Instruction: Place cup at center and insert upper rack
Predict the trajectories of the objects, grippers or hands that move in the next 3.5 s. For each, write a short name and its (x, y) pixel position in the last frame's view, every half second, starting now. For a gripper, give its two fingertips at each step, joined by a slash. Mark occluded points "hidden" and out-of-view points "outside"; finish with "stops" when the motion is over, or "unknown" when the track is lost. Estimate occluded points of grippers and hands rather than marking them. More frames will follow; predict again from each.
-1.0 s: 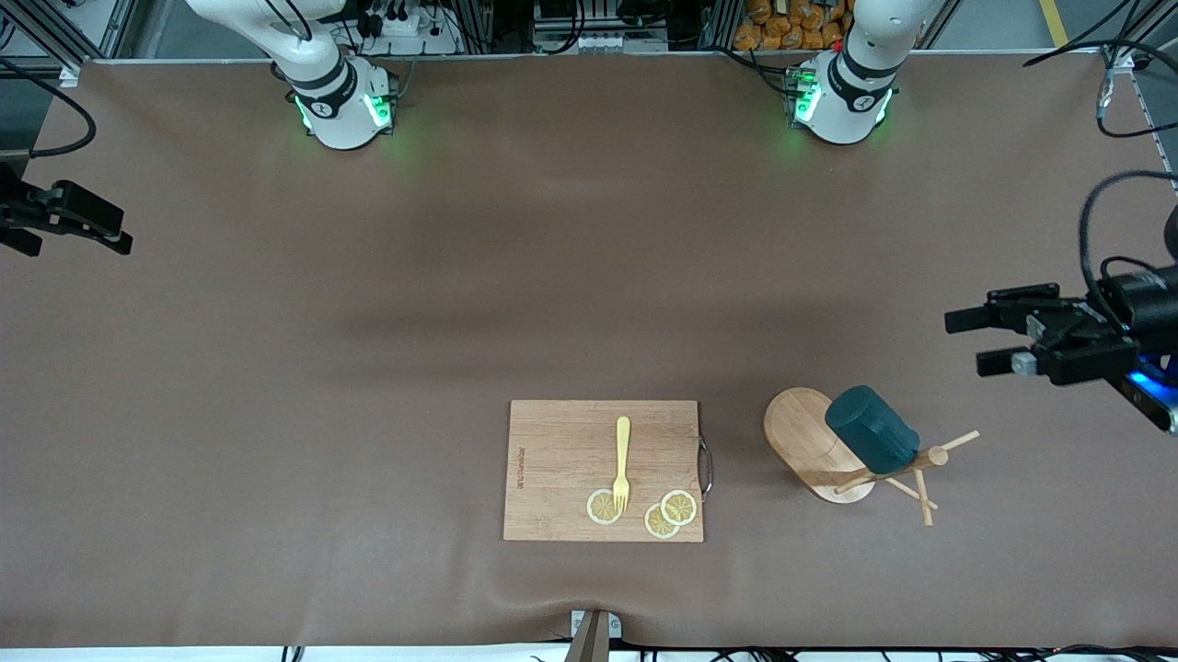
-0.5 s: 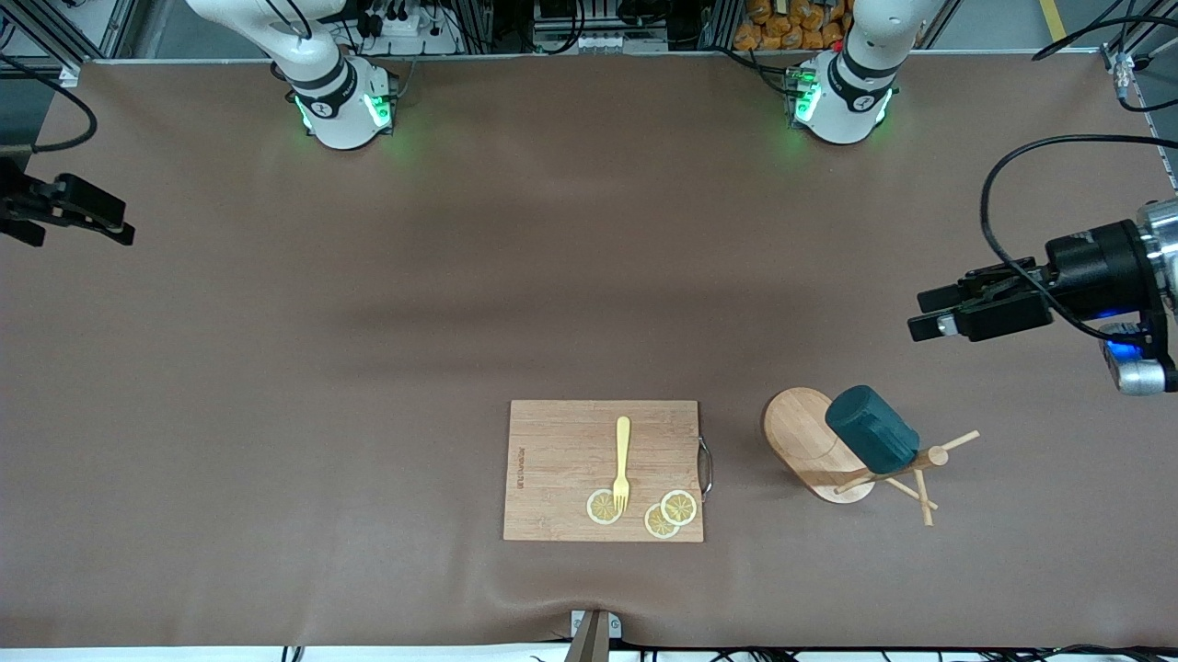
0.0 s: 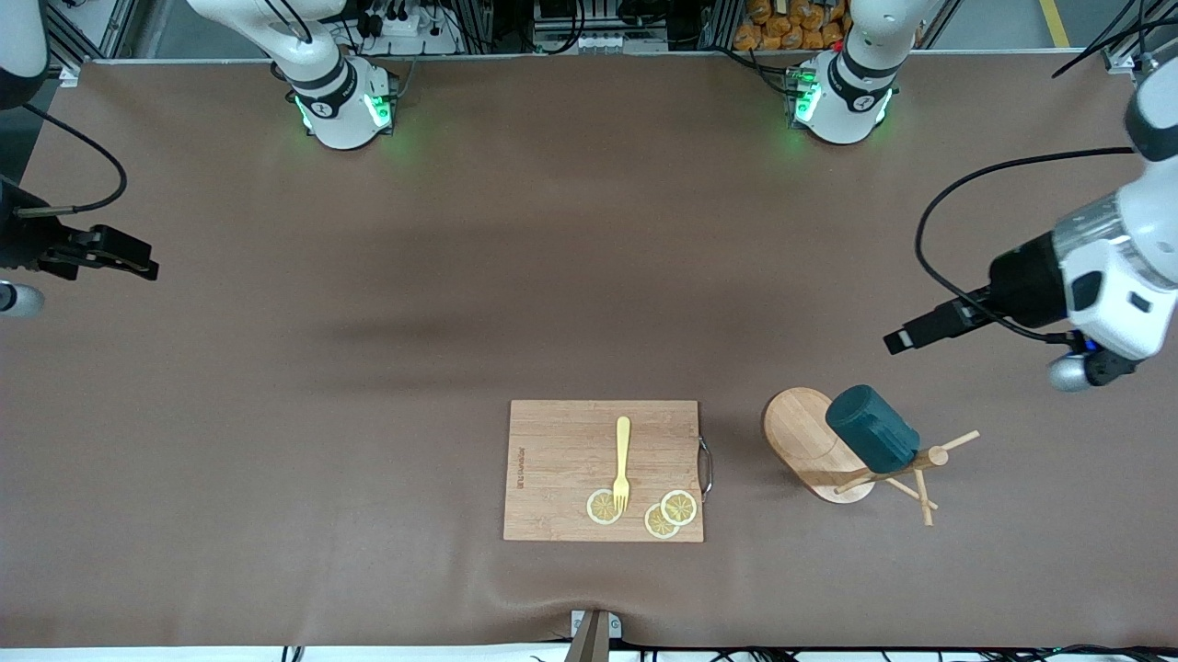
robot's left gripper: (888, 346)/(935, 326) (916, 349)/(980, 341) (946, 341)/(1016, 329) (967, 329)/(1040, 315) (984, 317)/(1058, 301) (999, 288)/(1078, 274) (1013, 254)/(1093, 249) (1017, 239)/(1097, 234)
robot's right gripper: (75, 272)/(149, 272) (74, 272)/(148, 271) (110, 261)/(176, 258) (94, 259)/(161, 257) (74, 258)/(142, 257) (60, 257)/(133, 257) (63, 257)/(135, 257) (66, 252)/(139, 251)

